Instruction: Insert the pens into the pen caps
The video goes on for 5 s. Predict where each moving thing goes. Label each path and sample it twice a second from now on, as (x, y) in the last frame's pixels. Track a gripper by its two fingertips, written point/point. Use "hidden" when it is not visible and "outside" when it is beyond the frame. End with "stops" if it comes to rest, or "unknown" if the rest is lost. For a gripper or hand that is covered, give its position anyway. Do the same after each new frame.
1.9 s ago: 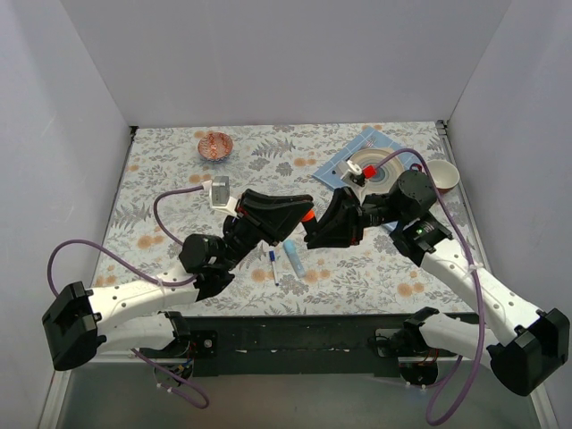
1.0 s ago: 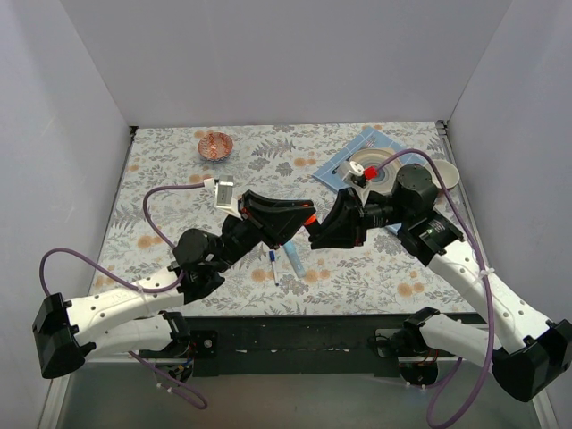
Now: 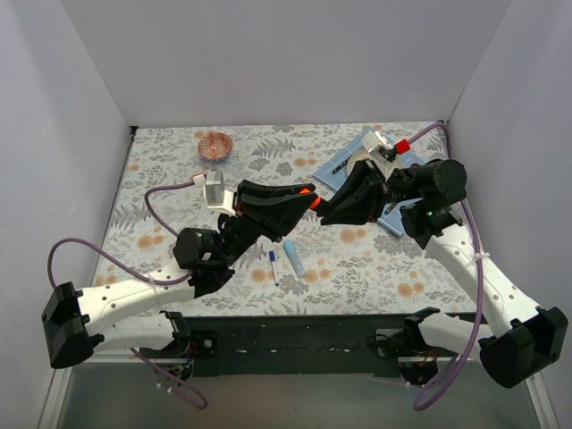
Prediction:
black highlighter with orange cap: (322, 206) (327, 208) (318, 231) (262, 235) (251, 255) (259, 255) stops
robot's left gripper: (322, 195)/(324, 200) (332, 199)/(332, 205) (331, 206)/(334, 209) (258, 215)/(263, 215) (250, 239)/(255, 239) (239, 239)/(252, 235) (235, 202)/(245, 196) (237, 210)/(247, 203) (241, 212)/(246, 209) (239, 213)/(242, 212) (241, 207)/(244, 206)
robot's right gripper: (318, 219)/(317, 215) (322, 222)/(320, 218) (319, 237)/(317, 224) (328, 237)/(333, 217) (325, 235)/(331, 218) (325, 235)/(332, 217) (327, 232)/(334, 217) (327, 231)/(335, 216) (327, 231)/(335, 217) (323, 233)/(330, 222) (308, 229)/(319, 224)

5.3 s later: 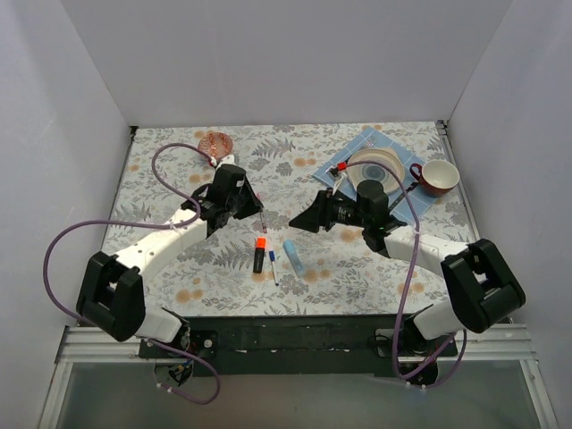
thin pink pen: (262, 214) (271, 214) (282, 215) (294, 215) (298, 214) (301, 214) (304, 215) (311, 217) (319, 218) (321, 220) (323, 220)
robot's left gripper: (258, 206)/(261, 205) (271, 208)/(274, 206) (269, 209)/(281, 205) (206, 209)/(227, 189) (179, 248)/(187, 227) (183, 248)/(192, 228) (175, 213)/(200, 212) (185, 219)/(198, 234) (184, 248)/(195, 261) (185, 252)/(195, 263) (189, 256)/(192, 259)
robot's right gripper: (289, 222)/(296, 219) (272, 227)/(276, 225) (271, 230)/(271, 230) (288, 228)/(288, 228) (292, 225)/(292, 225) (292, 224)/(292, 224) (293, 223)/(293, 223) (303, 226)/(303, 226) (310, 229)/(310, 229) (314, 231)/(314, 231) (315, 232)/(315, 232)

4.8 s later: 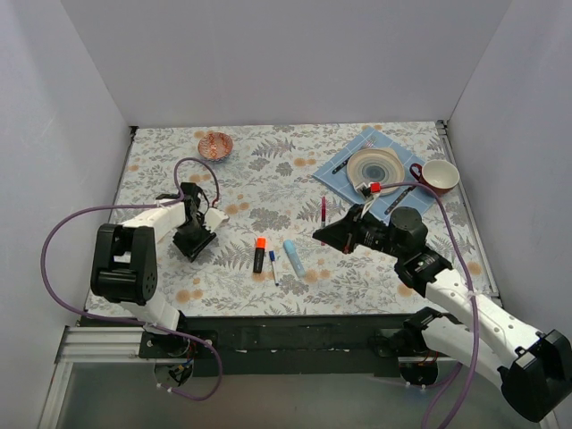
thin pink pen: (323, 221) (324, 220) (321, 228) (309, 238) (294, 247) (292, 249) stops
clear pen cap: hidden hidden hidden (268, 217) (281, 211) (286, 217) stops
robot's left gripper: (188, 256)/(193, 261) (199, 257)/(202, 259) (239, 240)/(243, 241) (265, 213)/(267, 212) (277, 204)/(278, 205) (283, 210)/(284, 211) stops
robot's right gripper: (314, 232)/(314, 232) (316, 231)/(316, 231) (314, 238)/(314, 238) (299, 251)/(299, 251) (287, 259)/(287, 259) (284, 262)/(284, 262) stops

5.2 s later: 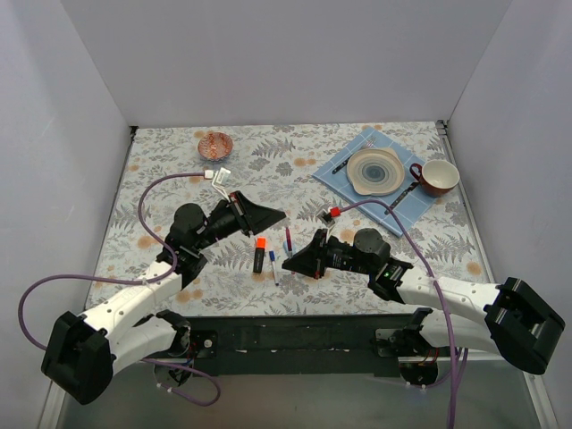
clear pen cap: (286, 219) (285, 219) (285, 219) (285, 219) (285, 220) (285, 219) (285, 219) (285, 226) stops
robot's left gripper: (284, 213)/(285, 213) (283, 215)/(284, 215) (283, 215)/(285, 215) (283, 215)/(284, 216) (283, 216)/(284, 216) (282, 214)/(284, 215) (283, 215)/(285, 216) (283, 222)/(285, 222) (281, 229)/(286, 232) (277, 219)/(286, 225) (284, 221)/(291, 226)

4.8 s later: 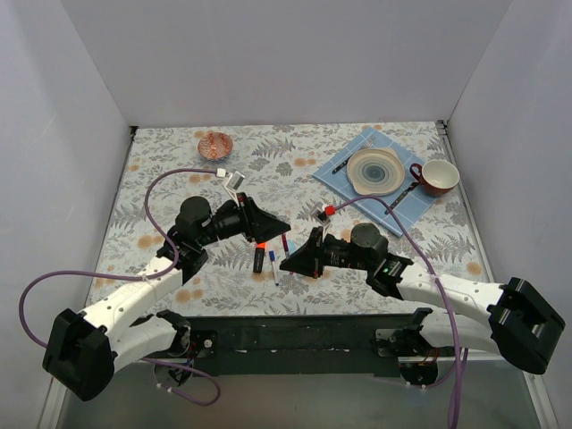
thin pink pen: (287, 253) (286, 252) (285, 249) (288, 241) (291, 233) (298, 230) (280, 236) (247, 259) (234, 265) (230, 266) (229, 266)
clear pen cap: (284, 231) (282, 228) (276, 226) (279, 221) (282, 215) (290, 210) (277, 215) (248, 240) (236, 248) (231, 249) (230, 249)
robot's left gripper: (284, 221)/(290, 226) (284, 221)/(287, 223) (279, 222)/(280, 223) (274, 215)/(275, 216) (280, 211)/(281, 210) (291, 209)/(293, 208) (288, 211)/(292, 211) (241, 235)/(246, 235) (229, 240)/(245, 239) (244, 195)/(268, 205) (244, 212)/(265, 228)
robot's right gripper: (280, 264)/(280, 264) (280, 265)/(280, 265) (281, 259)/(281, 259) (281, 250)/(281, 250) (288, 243)/(288, 243) (295, 241)/(295, 241) (310, 243)/(314, 233) (314, 242)/(321, 232) (314, 245)/(325, 235) (322, 223)/(341, 217) (332, 213)/(356, 209)

